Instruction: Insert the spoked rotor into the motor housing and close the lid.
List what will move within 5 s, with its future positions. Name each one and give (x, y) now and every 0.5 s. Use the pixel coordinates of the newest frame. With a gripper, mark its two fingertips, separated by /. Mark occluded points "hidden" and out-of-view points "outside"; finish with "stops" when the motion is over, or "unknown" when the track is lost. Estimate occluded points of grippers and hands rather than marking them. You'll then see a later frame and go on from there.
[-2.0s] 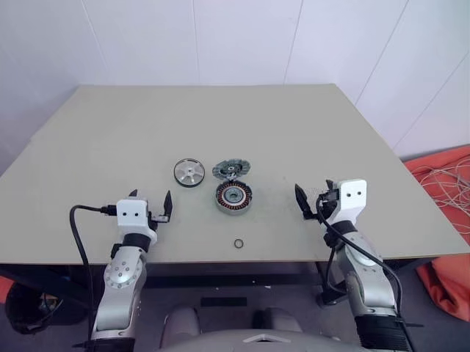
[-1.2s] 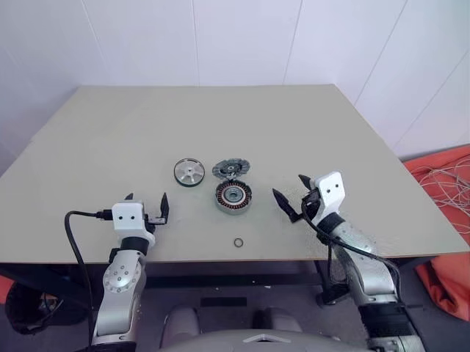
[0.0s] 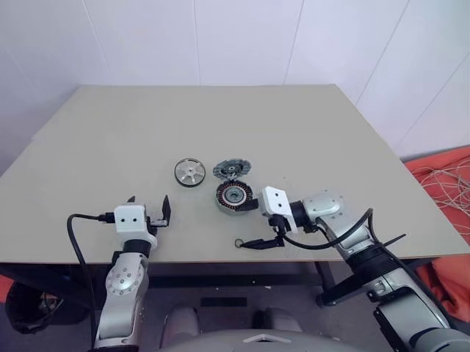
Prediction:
small black ring: (239, 243) (239, 243) (239, 243) (240, 241) (236, 226) (225, 199) (231, 197) (234, 194) (234, 195) (238, 196) (241, 195)
right gripper: (239, 246)/(235, 210) (239, 255)/(231, 220) (238, 254)/(232, 227) (239, 246)/(236, 235) (234, 231)/(232, 220) (223, 204)/(222, 195) (231, 200)/(230, 192) (234, 197)/(234, 189) (234, 198)/(234, 190) (237, 199)/(238, 191) (240, 199)/(241, 190)

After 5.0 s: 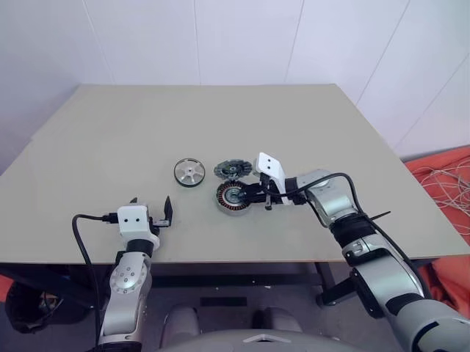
right gripper: (240, 199)/(241, 190) (232, 198)/(232, 190) (234, 197)/(234, 189) (237, 197)/(238, 189) (238, 195)/(238, 191) (231, 194)/(231, 191) (229, 194)/(229, 191) (226, 195)/(226, 192) stops

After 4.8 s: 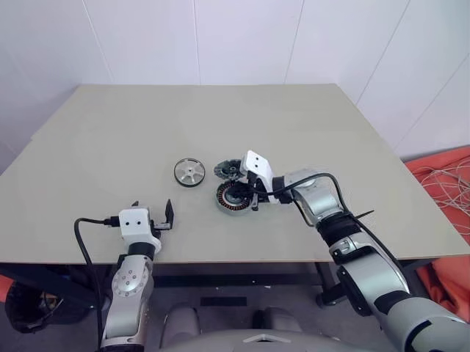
left gripper: (138, 201)/(170, 199) (138, 204)/(169, 202) (136, 199)/(168, 200) (153, 176)/(178, 171) (166, 176)/(169, 174) (172, 175)/(174, 172) (178, 173)/(179, 170) (183, 172)/(185, 168) (192, 170)/(193, 165) (195, 172)/(197, 168) (183, 183)/(184, 180)
right gripper: (228, 194)/(228, 191) (221, 193)/(221, 190) (234, 197)/(234, 194) (247, 205)/(247, 202) (247, 204)/(247, 201) (246, 204)/(246, 201) (245, 204)/(245, 201) (244, 204)/(244, 201) stops

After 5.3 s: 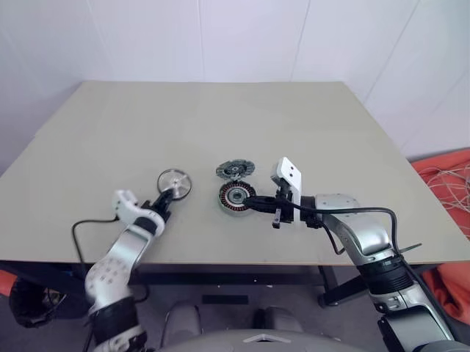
silver spoked rotor: (174, 184) (203, 197) (228, 189) (237, 186) (239, 188) (241, 189) (242, 190) (242, 193) (241, 196) stops
left gripper: (170, 192)/(173, 189) (198, 206)/(200, 203) (224, 196)/(225, 193) (231, 192)/(233, 188) (234, 194)/(236, 190) (237, 195)/(238, 191) (236, 195)/(239, 190) (228, 197)/(236, 182) (218, 196)/(226, 179) (195, 189)/(196, 187) (192, 192)/(193, 194)
right gripper: (242, 203)/(242, 200) (242, 205)/(242, 202) (243, 204)/(243, 201) (243, 206)/(243, 203) (249, 214)/(249, 211) (255, 223)/(255, 220) (258, 226)/(258, 223) (256, 224)/(256, 221) (255, 222)/(255, 219) (251, 216)/(251, 213) (238, 198)/(239, 195)

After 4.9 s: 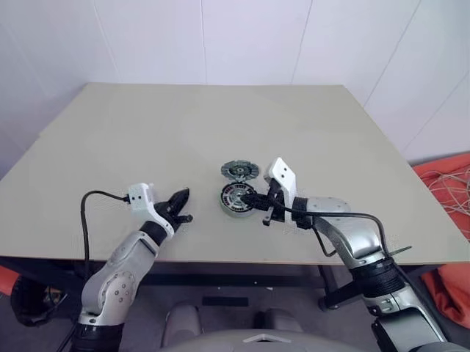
round motor lid: (240, 171) (240, 171) (237, 171) (236, 170) (236, 170) (236, 170) (236, 170) (236, 170) (238, 170) (249, 170) (260, 165)
left gripper: (188, 188)/(189, 191) (206, 206)/(207, 208) (212, 208)/(213, 211) (214, 205)/(216, 208) (218, 205)/(220, 208) (220, 203)/(222, 206) stops
right gripper: (240, 199)/(241, 197) (229, 192)/(230, 190) (232, 195)/(233, 190) (242, 197)/(244, 183) (253, 228)/(245, 192) (248, 213)/(242, 191) (248, 210)/(244, 193) (250, 209)/(246, 194) (250, 208)/(247, 198) stops

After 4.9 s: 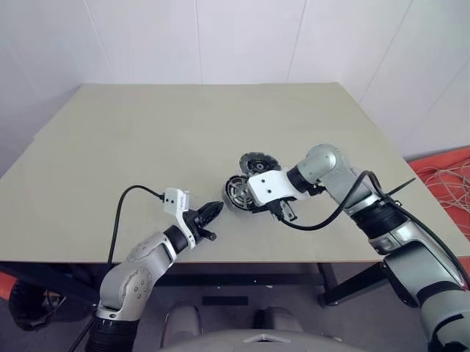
silver spoked rotor: (243, 192) (248, 193) (256, 195) (250, 191) (241, 199) (241, 199) (241, 199) (238, 199) (238, 199) (239, 199) hidden
round motor housing: (242, 194) (247, 196) (256, 200) (250, 197) (241, 202) stops
round motor lid: (260, 165) hidden hidden hidden (264, 184) (264, 184) (264, 184) (261, 183) (250, 183) (242, 193) (238, 198)
left gripper: (222, 202)/(224, 204) (223, 201)/(225, 203) (223, 200)/(225, 202) (221, 199)/(222, 202) (220, 201)/(222, 203) (217, 201)/(218, 203) (212, 201)/(214, 203) stops
right gripper: (251, 211)/(248, 199) (250, 210)/(248, 203) (251, 211)/(250, 208) (239, 204)/(239, 201) (193, 188)/(192, 186) (233, 127)/(234, 125) (303, 155)/(303, 153) (266, 170)/(266, 168) (251, 182)/(251, 180) (230, 191)/(230, 189) (223, 200)/(223, 198)

